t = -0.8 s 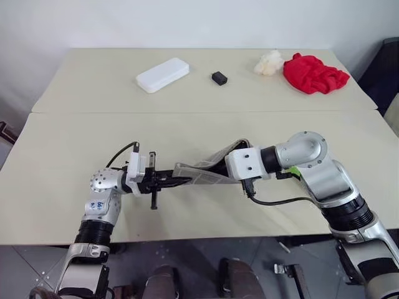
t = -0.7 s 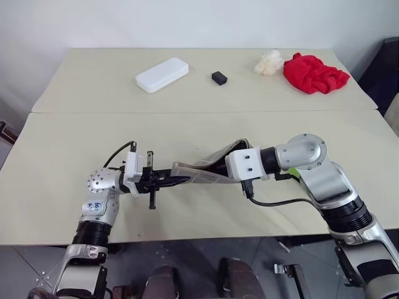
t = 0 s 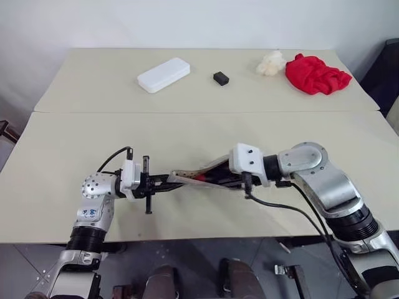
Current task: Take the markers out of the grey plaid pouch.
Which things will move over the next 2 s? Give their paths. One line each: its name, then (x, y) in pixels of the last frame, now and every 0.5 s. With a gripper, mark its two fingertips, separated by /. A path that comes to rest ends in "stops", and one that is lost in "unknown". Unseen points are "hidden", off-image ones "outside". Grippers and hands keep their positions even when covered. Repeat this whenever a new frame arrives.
grey plaid pouch: (206, 174) (207, 170) (204, 164) (194, 159) (181, 156)
black marker with red cap: (206, 179) (220, 150) (255, 155) (299, 190) (306, 186)
green highlighter: hidden hidden (307, 182) (310, 182) (317, 181)
left gripper: (185, 184)/(183, 179) (181, 185)/(179, 181) (175, 175)/(173, 172) (167, 159)/(164, 159) (153, 155)/(151, 157)
right gripper: (201, 181)/(201, 176) (214, 155)/(214, 148) (248, 157)/(249, 151) (282, 182)/(289, 170) (271, 165)/(286, 141)

